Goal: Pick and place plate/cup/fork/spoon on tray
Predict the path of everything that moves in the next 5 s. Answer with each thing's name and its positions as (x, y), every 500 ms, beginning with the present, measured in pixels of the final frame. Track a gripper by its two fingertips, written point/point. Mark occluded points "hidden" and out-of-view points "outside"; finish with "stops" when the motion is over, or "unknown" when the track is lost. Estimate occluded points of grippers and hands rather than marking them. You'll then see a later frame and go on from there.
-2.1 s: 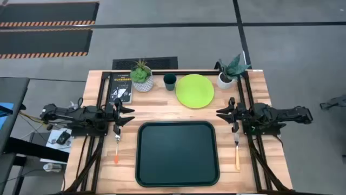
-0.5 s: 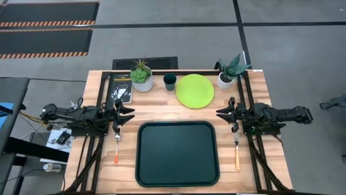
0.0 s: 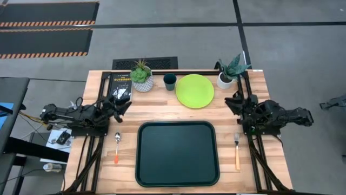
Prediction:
robot's left gripper: (130, 98)/(131, 102) (122, 90)/(124, 92) (114, 82)/(118, 87) (116, 77)/(124, 82) (125, 87)/(132, 91) (122, 111)/(127, 115) (121, 122)/(127, 125) (121, 138)/(128, 142) (115, 143)/(124, 146) (114, 145)/(122, 146) (115, 145)/(121, 146)
robot's right gripper: (226, 101)/(226, 98) (226, 88)/(228, 85) (214, 80)/(221, 75) (190, 74)/(196, 70) (179, 77)/(185, 73) (177, 82)/(183, 78) (184, 98)/(190, 93) (196, 113)/(202, 106) (197, 119)/(204, 113) stops

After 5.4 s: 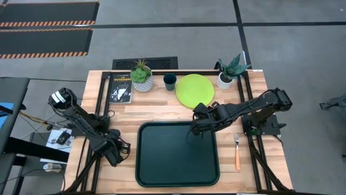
orange-handled spoon: hidden hidden (119, 144) (127, 141) (136, 138) (145, 142) (155, 147) (157, 149) (158, 144) (158, 141) (159, 149)
robot's left gripper: (117, 145)/(120, 146) (119, 145)/(119, 145) (120, 143)/(120, 143) (122, 143)/(122, 143) (138, 138)/(138, 138) (152, 133)/(152, 133) (158, 143)/(158, 143) (159, 146)/(159, 146) (158, 140)/(158, 140) (159, 138)/(159, 138) (160, 145)/(160, 145)
robot's right gripper: (195, 120)/(202, 113) (194, 120)/(201, 114) (193, 121)/(200, 114) (193, 121)/(200, 114) (193, 121)/(200, 114) (194, 125)/(200, 117) (196, 133)/(202, 124) (197, 137)/(202, 128) (196, 134)/(202, 126) (196, 134)/(202, 126) (193, 137)/(198, 129)

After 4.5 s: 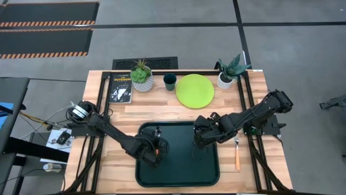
orange-handled spoon: (158, 141) (159, 149) (157, 148) (157, 148) (158, 149) (160, 149) (161, 149) (162, 147) (163, 146) (161, 154) (152, 158)
robot's left gripper: (159, 138)/(159, 138) (160, 145)/(160, 145) (159, 145)/(159, 145) (159, 143)/(159, 143) (160, 146)/(160, 146) (162, 146)/(162, 146) (163, 145)/(163, 145) (163, 145)/(163, 145) (144, 143)/(148, 146) (129, 141)/(136, 145) (129, 141)/(136, 145)
robot's right gripper: (196, 134)/(202, 126) (193, 137)/(198, 129) (193, 140)/(199, 132) (186, 139)/(192, 131) (173, 136)/(178, 130) (162, 139)/(166, 133) (162, 139)/(165, 135) (163, 137)/(163, 136) (163, 136)/(163, 136) (163, 144)/(163, 144) (151, 148)/(151, 148)

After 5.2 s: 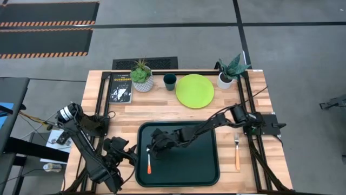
orange-handled spoon: (149, 159) (158, 160) (163, 156) (163, 154) (161, 153) (158, 155) (157, 155) (158, 155) (160, 155) stops
robot's right gripper: (149, 148)/(149, 148) (158, 148)/(158, 148) (159, 143)/(159, 143) (159, 144)/(159, 144) (163, 142)/(163, 142) (160, 143)/(160, 143) (158, 143)/(159, 143) (159, 143)/(160, 143) (160, 143)/(162, 143) stops

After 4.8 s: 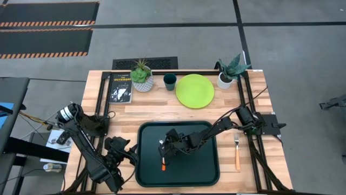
robot's left gripper: (131, 140)/(138, 144) (131, 140)/(138, 144) (131, 140)/(138, 144) (131, 140)/(138, 144) (143, 155)/(148, 159) (143, 168)/(143, 168) (130, 169)/(130, 169) (131, 169)/(131, 169) (132, 168)/(132, 168) stops
robot's right gripper: (162, 144)/(164, 143) (162, 145)/(164, 144) (163, 143)/(165, 142) (167, 157)/(168, 156) (172, 165)/(172, 164) (171, 165)/(171, 165) (169, 166)/(169, 165) (170, 168)/(170, 167) (169, 169)/(170, 168) stops

